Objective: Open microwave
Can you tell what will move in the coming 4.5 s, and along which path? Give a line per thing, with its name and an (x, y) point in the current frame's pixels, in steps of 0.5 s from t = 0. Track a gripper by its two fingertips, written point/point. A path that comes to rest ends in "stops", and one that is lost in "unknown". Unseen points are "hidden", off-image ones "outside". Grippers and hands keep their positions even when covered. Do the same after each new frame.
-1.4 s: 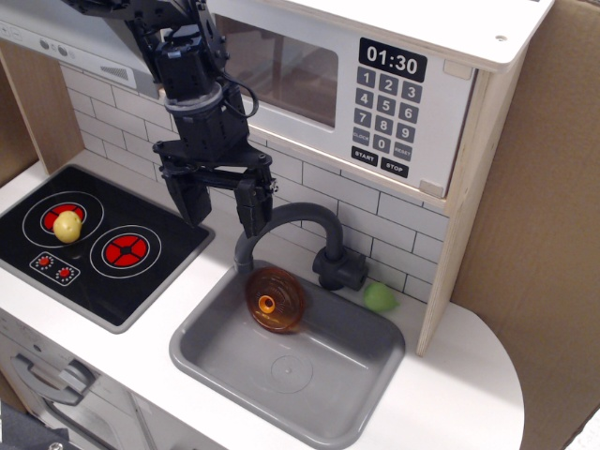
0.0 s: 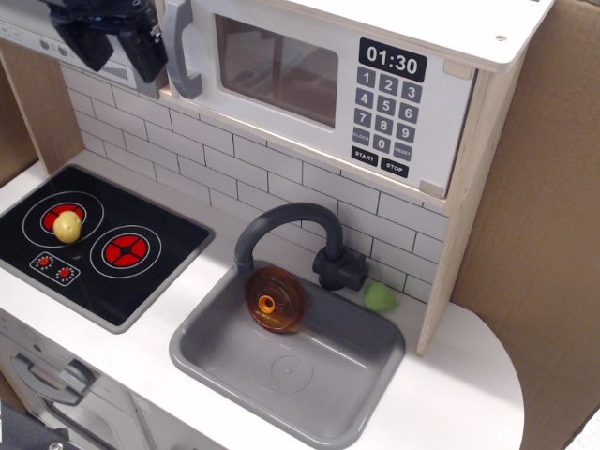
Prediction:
white microwave door: (306, 83) (306, 83) (306, 83) (302, 89) (293, 101) (285, 113) (282, 118) (280, 122) (279, 126) (285, 180)
black robot gripper: (96, 69)/(149, 82) (127, 65)/(178, 75) (150, 57)/(187, 67) (146, 65)/(174, 75) (130, 91)/(154, 100) (131, 90)/(166, 93) (156, 53)/(208, 47) (159, 30)/(225, 20) (188, 75)/(257, 74) (240, 147)/(313, 153)

